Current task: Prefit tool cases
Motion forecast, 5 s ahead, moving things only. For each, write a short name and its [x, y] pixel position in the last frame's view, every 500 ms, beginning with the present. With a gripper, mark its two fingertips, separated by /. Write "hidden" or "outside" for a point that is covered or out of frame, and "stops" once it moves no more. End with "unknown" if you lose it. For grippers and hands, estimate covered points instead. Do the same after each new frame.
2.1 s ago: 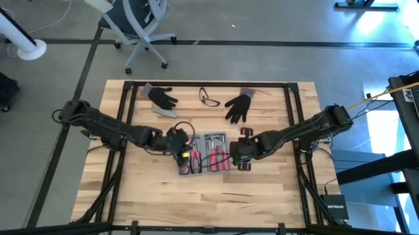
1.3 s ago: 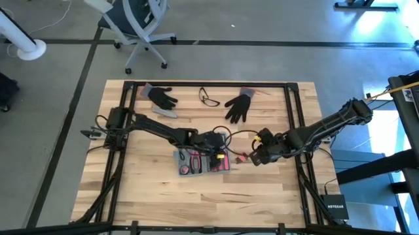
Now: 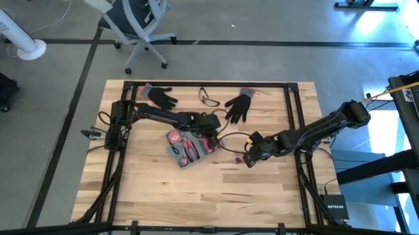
gray tool case with pink tools: [192, 143] [192, 142] [192, 141] [192, 141] [193, 143] [196, 146] [199, 149] stops
hex key set in pink holder: [242, 159] [242, 159] [242, 159] [242, 159] hidden hidden hidden hidden [229, 177] [228, 181] [227, 185]
robot's left gripper: [216, 133]/[216, 133] [220, 147]/[220, 147] [233, 151]/[233, 151] [244, 157]/[244, 157] [240, 159]/[240, 159] [226, 175]/[226, 175] [233, 178]/[233, 178] [228, 175]/[228, 175] [225, 178]/[225, 178] stops
robot's right gripper: [248, 153]/[248, 153] [251, 152]/[251, 152] [250, 154]/[250, 154] [252, 152]/[252, 152] [252, 152]/[252, 152] [257, 163]/[257, 163] [255, 167]/[255, 167] [245, 170]/[245, 170] [233, 172]/[233, 172] [227, 172]/[227, 172] [227, 173]/[227, 173]

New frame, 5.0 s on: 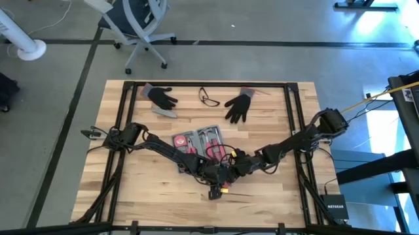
hex key set in pink holder: [227, 185] [240, 191] [240, 191] [239, 191] [238, 190] [237, 187] hidden [232, 181] stops
robot's left gripper: [224, 179]/[224, 179] [223, 179]/[223, 179] [221, 172]/[221, 172] [219, 181]/[219, 181] [210, 201]/[210, 201] [211, 208]/[211, 208] [219, 195]/[219, 195] [228, 189]/[228, 189] [233, 179]/[233, 179] [227, 189]/[227, 189] [233, 185]/[233, 185]
robot's right gripper: [227, 173]/[227, 173] [236, 157]/[236, 157] [252, 164]/[252, 164] [243, 195]/[243, 195] [235, 193]/[235, 193] [233, 185]/[233, 185] [221, 176]/[221, 176] [236, 165]/[236, 165] [235, 170]/[235, 170] [234, 166]/[234, 166] [235, 166]/[235, 166]

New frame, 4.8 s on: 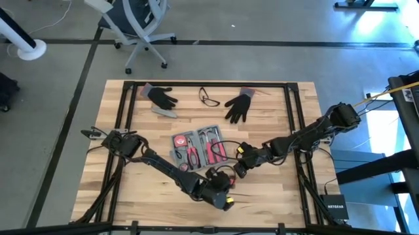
robot's right gripper: [235, 166]/[235, 166] [235, 166]/[235, 166] [235, 165]/[235, 165] [234, 165]/[234, 165] [234, 165]/[234, 165] [235, 169]/[235, 169] [234, 173]/[234, 173] [231, 172]/[231, 172] [231, 179]/[231, 179] [235, 184]/[235, 184] [234, 184]/[234, 184]

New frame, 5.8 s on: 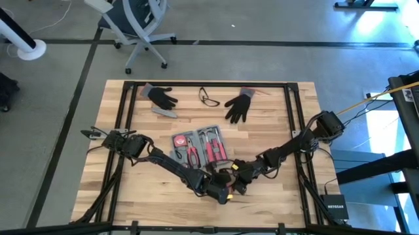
gray tool case with pink tools: [199, 149] [199, 149] [199, 149] [199, 149] [199, 149] [198, 148] [197, 147] [197, 147] [194, 143] [191, 138] [189, 137]
hex key set in pink holder: [230, 188] [229, 171] [231, 169] hidden hidden hidden hidden hidden hidden [230, 163] [231, 164]
robot's left gripper: [227, 178]/[227, 178] [219, 165]/[219, 165] [229, 165]/[229, 165] [233, 169]/[233, 169] [234, 167]/[234, 167] [230, 163]/[230, 163] [229, 160]/[229, 160] [227, 161]/[227, 161] [225, 163]/[225, 163] [204, 154]/[204, 154] [215, 149]/[215, 149]
robot's right gripper: [233, 186]/[233, 186] [233, 165]/[233, 165] [237, 162]/[237, 162] [237, 160]/[237, 160] [237, 162]/[237, 162] [247, 162]/[247, 162] [258, 167]/[258, 167] [251, 163]/[251, 163] [236, 156]/[236, 156] [236, 157]/[236, 157] [233, 162]/[233, 162]

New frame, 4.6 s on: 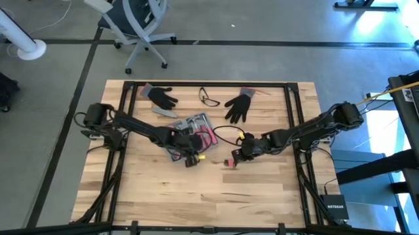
robot's left gripper: [200, 150]/[200, 150] [217, 152]/[217, 152] [229, 160]/[229, 160] [230, 162]/[230, 162] [230, 163]/[230, 163] [229, 162]/[229, 162] stops
robot's right gripper: [236, 157]/[236, 157] [234, 162]/[234, 162] [235, 162]/[235, 162] [238, 164]/[238, 164] [238, 164]/[238, 164] [233, 166]/[233, 166] [234, 166]/[234, 166] [234, 165]/[234, 164] [240, 176]/[242, 168] [235, 165]/[236, 162] [232, 170]/[236, 163]

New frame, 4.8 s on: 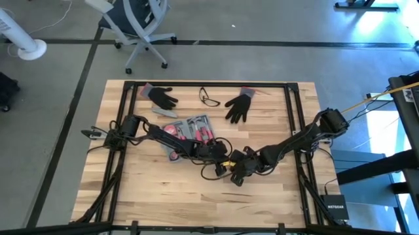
robot's right gripper: [231, 169]/[233, 165] [230, 171]/[235, 161] [231, 170]/[235, 159] [231, 172]/[236, 162] [228, 169]/[233, 158] [230, 165]/[230, 165] [228, 168]/[228, 168] [227, 168]/[227, 168] [218, 172]/[218, 172] [225, 167]/[225, 167] [225, 167]/[225, 167]

